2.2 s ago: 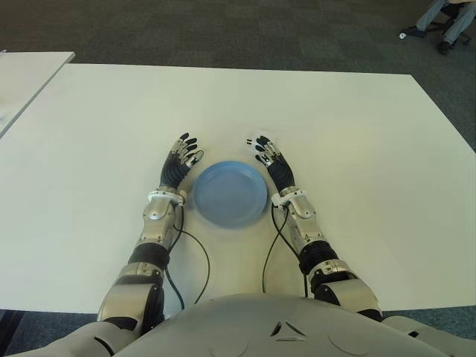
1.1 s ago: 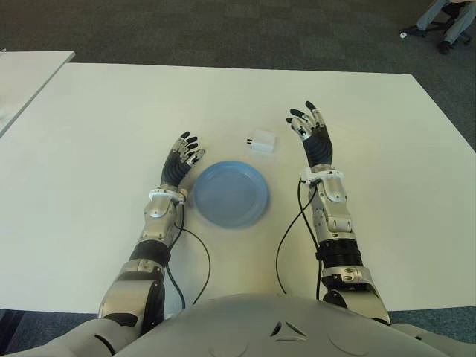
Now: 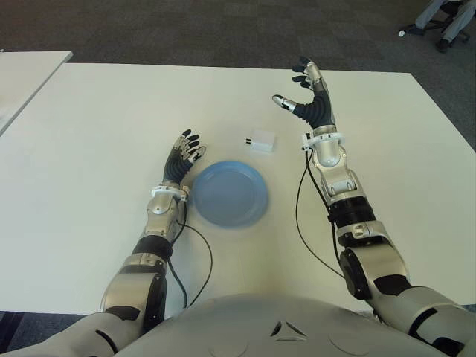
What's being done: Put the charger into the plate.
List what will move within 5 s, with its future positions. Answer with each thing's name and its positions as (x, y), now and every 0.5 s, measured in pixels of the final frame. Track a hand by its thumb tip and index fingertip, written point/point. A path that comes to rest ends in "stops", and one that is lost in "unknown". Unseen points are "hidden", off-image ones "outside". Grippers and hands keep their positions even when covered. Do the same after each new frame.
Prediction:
white charger: (263, 141) (263, 141) (263, 141) (263, 141) (263, 141) (261, 142) (257, 143) (258, 143) (264, 144) (272, 147) (292, 153)
right robot hand: (273, 97)/(300, 57) (258, 122)/(277, 77) (256, 138)/(269, 100) (255, 145)/(267, 113) (252, 151)/(262, 124) (250, 155)/(257, 131) (249, 156)/(255, 131) (251, 156)/(256, 131) (260, 159)/(262, 132) (271, 162)/(271, 133) (296, 167)/(288, 137)

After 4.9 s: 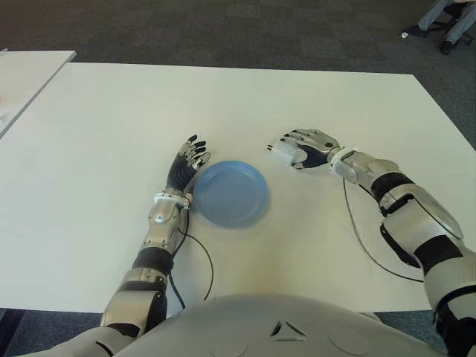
white charger: (288, 152) (308, 160) (309, 167) stops
right robot hand: (292, 165)/(285, 135) (313, 173)/(303, 143) (314, 181)/(302, 150) (306, 180)/(303, 147) (298, 171)/(298, 141) (296, 167)/(296, 140) (294, 165)/(296, 141) (293, 166)/(295, 143) (293, 169)/(295, 147) (293, 172)/(295, 151) (295, 176)/(298, 152)

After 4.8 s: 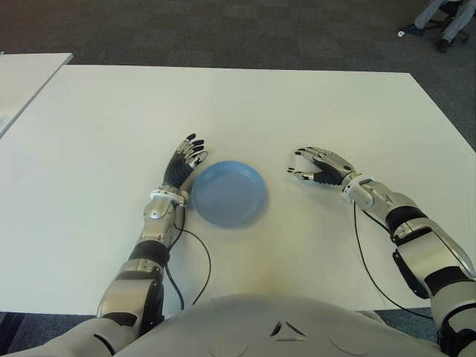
white charger: (305, 167) (308, 170) (309, 175) (310, 176) (310, 177) (311, 176) (313, 174) (313, 173) (312, 173) (301, 152) (271, 135)
right robot hand: (294, 173)/(295, 152) (297, 181)/(301, 152) (299, 190)/(302, 155) (301, 193)/(302, 155) (302, 195)/(302, 155) (303, 194)/(305, 157) (304, 190)/(310, 159) (304, 189)/(311, 160) (304, 188)/(310, 159) (295, 170)/(300, 137) (267, 157)/(270, 116)

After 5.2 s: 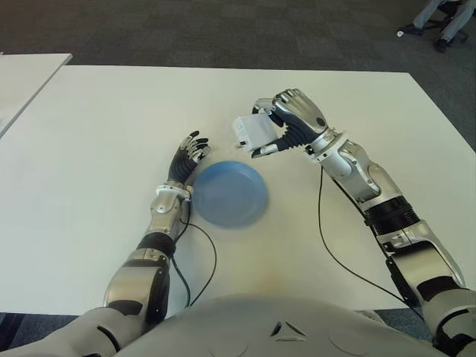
white charger: (255, 132) (235, 141) (227, 152) (226, 165) (226, 167) (226, 174) (226, 180) (229, 185) (233, 186) stops
left robot hand: (209, 147)/(198, 132) (208, 145)/(196, 129) (197, 142)/(181, 129) (189, 140)/(171, 129) (187, 139)/(170, 129) (187, 139)/(170, 129) (187, 140)/(170, 129) (188, 140)/(171, 129) (189, 140)/(172, 130) stops
right robot hand: (252, 155)/(254, 112) (233, 165)/(232, 120) (227, 175)/(224, 132) (227, 186)/(224, 146) (227, 187)/(222, 147) (228, 188)/(220, 141) (229, 188)/(217, 134) (229, 188)/(216, 130) (231, 176)/(222, 122) (231, 136)/(235, 87) (232, 108)/(249, 64)

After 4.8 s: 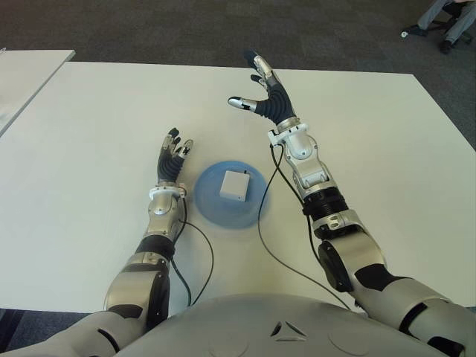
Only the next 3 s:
right robot hand: (228, 100)/(246, 53) (237, 119)/(254, 81) (246, 137)/(261, 109) (252, 150)/(264, 127) (254, 154)/(264, 133) stops

